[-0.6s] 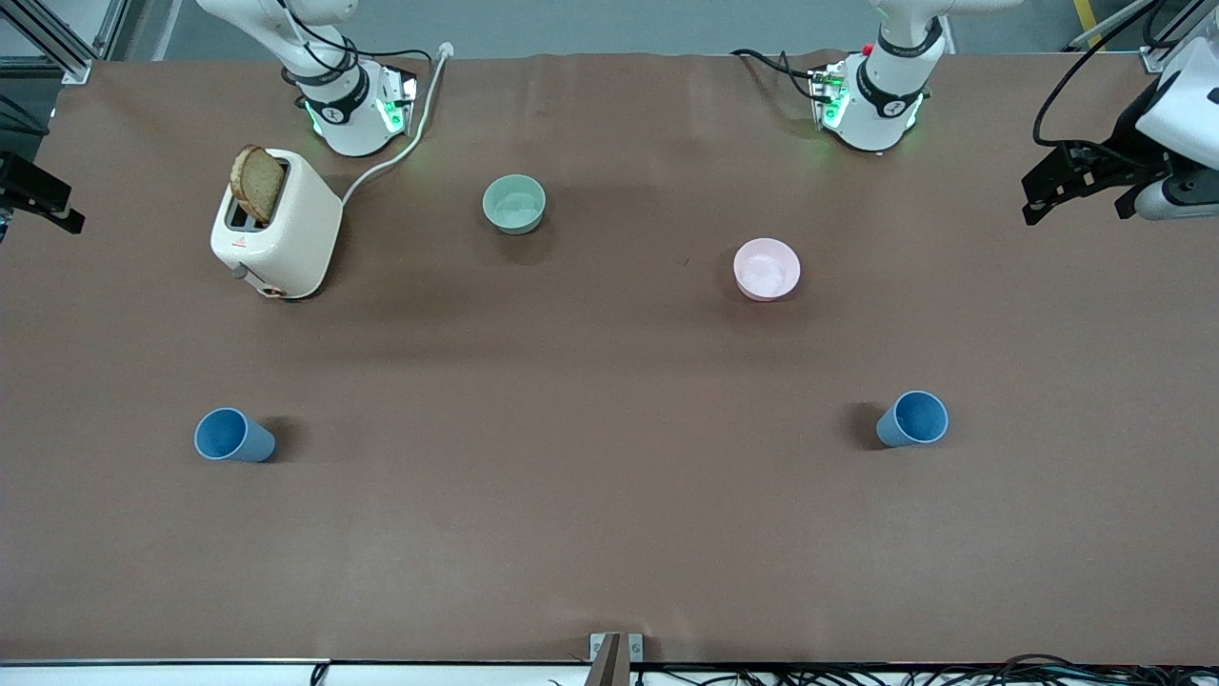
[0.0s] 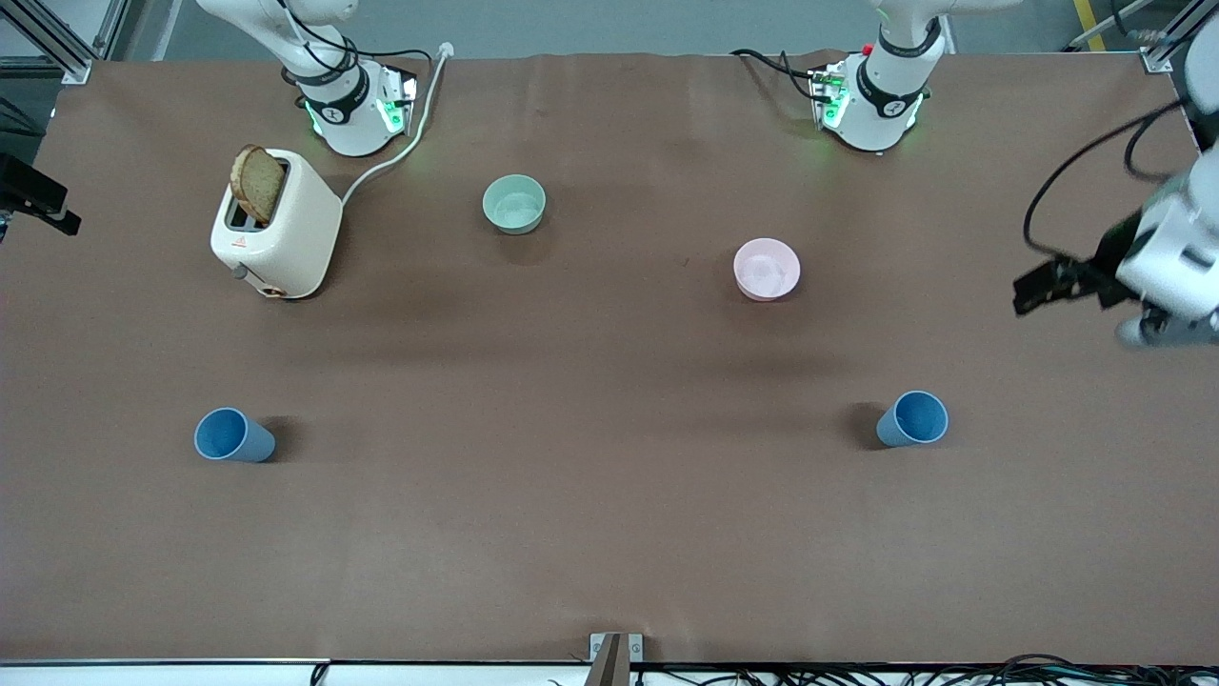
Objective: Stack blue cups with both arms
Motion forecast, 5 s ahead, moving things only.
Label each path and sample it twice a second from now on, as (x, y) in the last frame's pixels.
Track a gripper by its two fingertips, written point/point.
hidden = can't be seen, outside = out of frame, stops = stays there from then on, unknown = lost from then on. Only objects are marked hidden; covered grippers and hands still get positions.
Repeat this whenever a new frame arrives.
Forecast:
blue cup: (912, 419) (912, 419) (912, 419) (883, 411) (853, 402) (823, 393) (683, 360) (622, 349) stops
blue cup: (232, 436) (232, 436) (232, 436) (232, 436) (232, 436) (232, 436) (228, 432) (235, 413) (310, 378) (428, 342) (550, 326)
robot's left gripper: (1021, 308)/(1100, 301) (970, 392)/(1034, 385) (930, 417)/(980, 404) (924, 421)/(953, 413) (930, 415)/(933, 414) (845, 386)/(849, 385) (685, 352)/(688, 351) (635, 338)/(638, 337) (619, 350)/(647, 340) (734, 364)/(793, 336) (964, 286)/(1046, 264)
robot's right gripper: outside/(75, 228) outside/(78, 256) (57, 365)/(126, 365) (128, 412)/(186, 413) (156, 432)/(206, 433) (192, 435)/(211, 436) (203, 434)/(207, 434) (182, 409)/(185, 409) (273, 379)/(276, 379) (398, 340)/(400, 340) (523, 320)/(526, 320)

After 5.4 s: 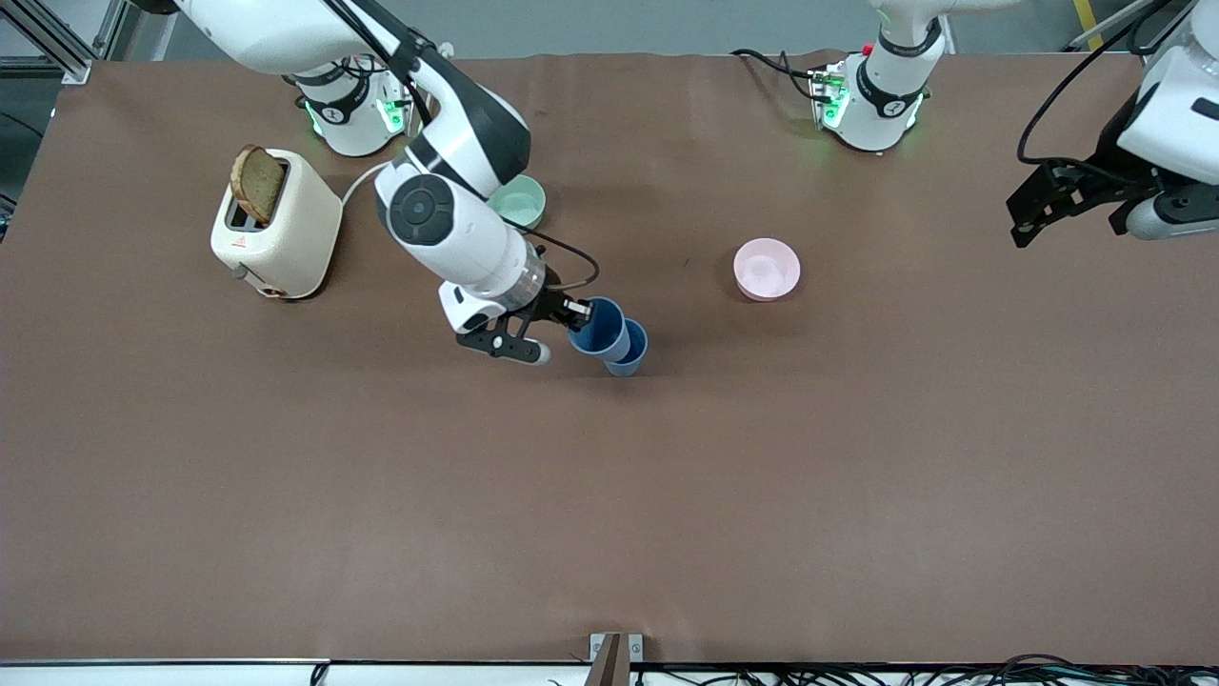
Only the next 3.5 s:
robot's left gripper: (1020, 240)/(1111, 228) (1011, 224)/(1101, 220) (1031, 210)/(1117, 204) stops
robot's right gripper: (574, 324)/(577, 325) (585, 319)/(588, 320) (592, 323)/(597, 324) (557, 330)/(599, 337) (342, 338)/(409, 345) (116, 313)/(194, 321) outside/(84, 255) outside/(69, 212)

